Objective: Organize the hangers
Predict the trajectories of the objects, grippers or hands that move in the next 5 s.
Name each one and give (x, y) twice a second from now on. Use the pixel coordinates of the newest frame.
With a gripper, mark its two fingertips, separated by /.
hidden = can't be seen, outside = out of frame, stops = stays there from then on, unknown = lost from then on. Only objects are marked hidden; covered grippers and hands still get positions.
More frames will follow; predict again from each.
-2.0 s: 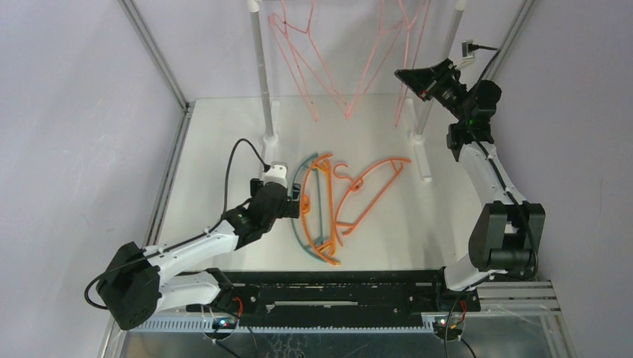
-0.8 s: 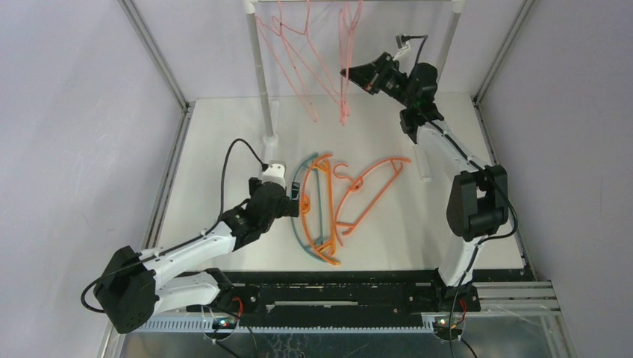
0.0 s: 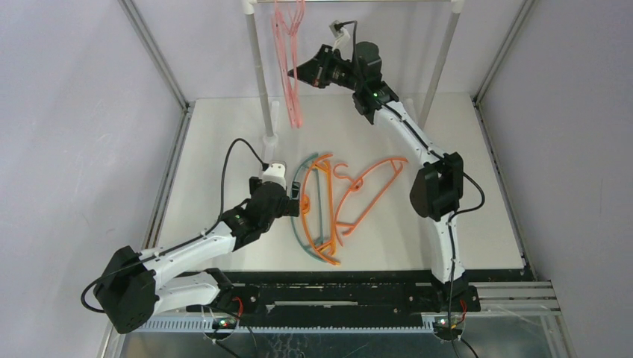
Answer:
pink wire hanger: (284, 57) (273, 57) (272, 54) (277, 57) (278, 60) (275, 60) (269, 60) (278, 63) (288, 60) (279, 58) (282, 59)
pink wire hanger: (291, 57) (277, 57) (292, 50) (294, 54) (293, 58) (294, 57) (294, 57) (298, 59) (303, 59) stops
pink wire hanger: (294, 57) (279, 57) (308, 46) (305, 52) (301, 57) (302, 56) (303, 56) (305, 59) (312, 58) stops
pink wire hanger: (298, 55) (282, 56) (324, 40) (334, 48) (351, 53) (351, 59) (345, 59) (348, 61) (353, 62) stops
orange plastic hanger: (366, 193) (366, 193) (366, 193) (366, 193) (366, 193) (366, 193) (366, 193) (366, 193) (373, 186) (400, 168) (394, 165)
robot's right gripper: (288, 74)/(288, 74) (272, 77)/(274, 76) (286, 101)/(300, 101) (310, 108)/(325, 106) (340, 138)/(360, 136) (343, 202)/(363, 200) (338, 199)/(354, 200) (340, 196)/(350, 198) (357, 193)/(357, 193) (384, 174)/(384, 174) (384, 178)/(384, 178)

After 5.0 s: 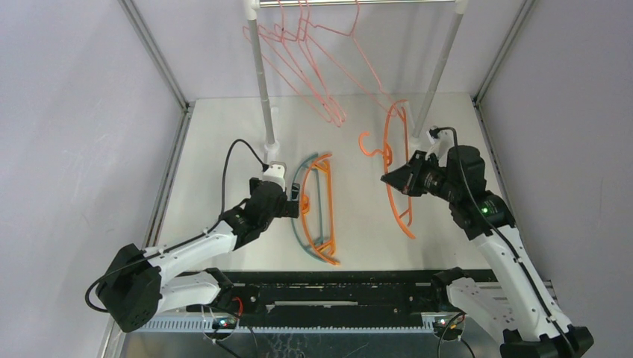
pink wire hanger: (303, 58) (303, 59) (300, 60) (301, 60) (298, 60) (296, 59) (297, 57) (298, 55) (290, 54) stops
pink wire hanger: (313, 57) (312, 58) (308, 59) (309, 59) (307, 59) (304, 58) (305, 57) (305, 54) (296, 53) stops
pink wire hanger: (355, 59) (352, 59) (351, 61) (348, 62) (348, 61) (345, 61) (345, 59) (337, 56) (306, 52) stops
orange plastic hanger: (394, 165) (398, 174) (403, 163) (393, 101) (376, 68) (372, 60) (368, 51) (351, 47) (323, 43) (315, 46) (318, 47)
robot's right gripper: (384, 177)/(384, 177) (385, 193)/(385, 193) (392, 181)/(392, 181) (383, 117)/(383, 117) (369, 76)/(369, 76) (366, 65)/(366, 65) (365, 47)/(365, 47) (347, 42)/(347, 42) (320, 42)/(320, 42) (302, 47)/(302, 47) (314, 51)/(314, 51)

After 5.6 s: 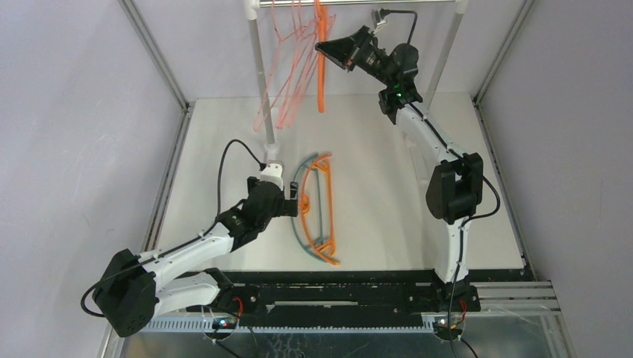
pink wire hanger: (277, 63) (280, 64) (285, 64) (288, 61) stops
pink wire hanger: (312, 57) (316, 59) (314, 59) (325, 59) stops
orange plastic hanger: (321, 48) (330, 50) (324, 51) (339, 57) (334, 55) (343, 54) (340, 52) stops
orange plastic hanger: (315, 208) (315, 208) (315, 208) (315, 208) (315, 208) (315, 208) (315, 208) (315, 204) (329, 198) (362, 195) (389, 159)
robot's left gripper: (268, 194)/(296, 198) (269, 194)/(296, 198) (268, 194)/(295, 198) (265, 194)/(292, 197) (260, 194)/(288, 195) (249, 200)/(276, 198) (248, 202)/(275, 199) (249, 201)/(276, 198) (252, 198)/(278, 195) (248, 199)/(273, 195) (248, 202)/(274, 199)
robot's right gripper: (318, 45)/(318, 45) (328, 48)/(328, 50) (336, 66)/(344, 76) (356, 115)/(380, 118) (344, 197)/(370, 191) (308, 233)/(328, 221) (305, 232)/(312, 228) (311, 228)/(311, 228) (322, 222)/(322, 222) (356, 215)/(356, 215) (384, 175)/(384, 175)

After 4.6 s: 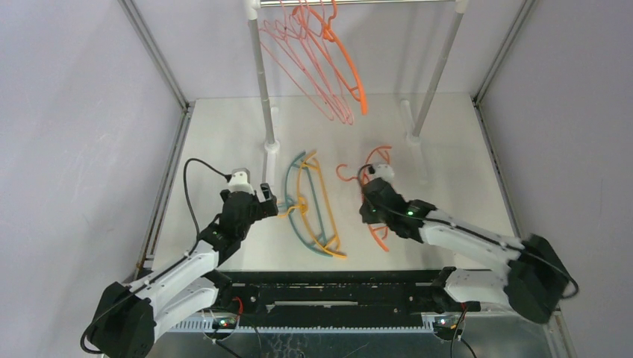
pink wire hanger: (291, 59) (290, 60) (289, 61) (289, 61) (289, 60) (290, 60) (289, 60) (284, 62) stops
orange plastic hanger: (371, 194) (395, 147) (393, 99) (385, 61) (370, 57) (356, 54) (345, 52) (345, 54) (340, 55) stops
robot's right gripper: (364, 210)/(364, 210) (385, 164)/(386, 164) (383, 137)/(383, 137) (380, 68)/(380, 68) (368, 61)/(368, 61) (362, 48)/(363, 49) (340, 59)/(340, 60) (358, 79)/(367, 85) (341, 176)/(356, 174) (315, 225)/(326, 219) (304, 232)/(313, 226)

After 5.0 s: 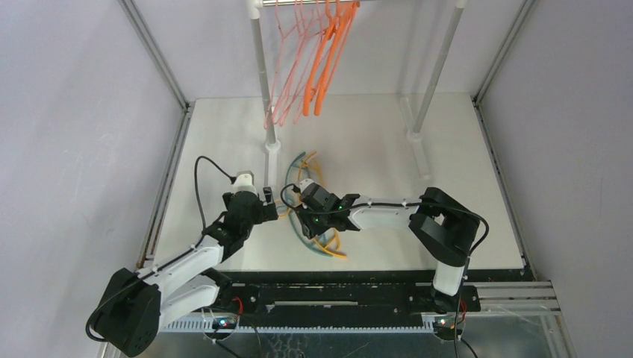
yellow plastic hanger: (315, 208) (321, 197) (333, 167) (351, 118) (369, 69) (370, 45) (350, 45) (345, 51) (354, 53) stops
robot's right gripper: (304, 232)/(314, 226) (312, 227)/(312, 227) (344, 194)/(344, 194) (378, 135)/(378, 135) (370, 62)/(370, 62) (363, 44)/(363, 44) (339, 46)/(339, 46) (340, 61)/(342, 66) (364, 91)/(375, 98) (342, 180)/(361, 178) (307, 237)/(323, 225)

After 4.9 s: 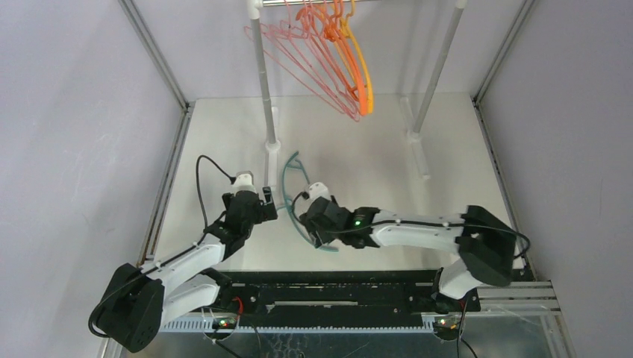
teal plastic hanger: (302, 204) (302, 204) (311, 202) (339, 191) (369, 171) (398, 163) (407, 151) (408, 129) (398, 82) (393, 58) (382, 50)
robot's right gripper: (313, 233)/(329, 222) (299, 240)/(312, 229) (306, 234)/(306, 234) (339, 217)/(339, 217) (362, 191)/(362, 191) (391, 182)/(391, 182) (399, 180)/(399, 180) (401, 156)/(401, 156) (397, 89)/(397, 89) (392, 61)/(392, 61) (380, 64)/(380, 64)

